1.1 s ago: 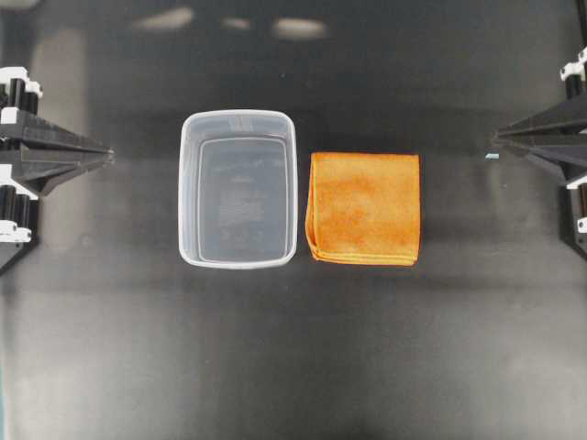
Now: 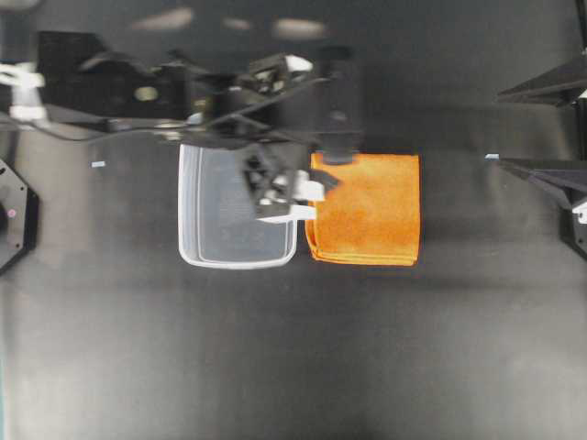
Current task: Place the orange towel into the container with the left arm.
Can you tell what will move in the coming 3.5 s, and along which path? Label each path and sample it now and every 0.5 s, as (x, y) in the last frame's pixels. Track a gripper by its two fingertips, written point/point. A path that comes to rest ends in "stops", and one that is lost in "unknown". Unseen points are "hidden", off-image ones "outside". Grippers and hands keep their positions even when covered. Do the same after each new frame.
orange towel: (364, 209) (364, 209) (364, 209) (338, 200) (312, 191) (284, 182) (249, 175) (247, 180)
robot's left gripper: (334, 132)/(335, 183) (380, 148)/(377, 210) (367, 184)/(361, 238) (369, 212)/(368, 220) (387, 175)/(386, 185) (271, 171)/(270, 181) (242, 161)/(241, 171) (233, 148)/(231, 181)
robot's right gripper: (506, 171)/(501, 92) (523, 169)/(518, 90) (519, 173)/(514, 96) (520, 173)/(514, 98) (528, 173)/(522, 98) stops

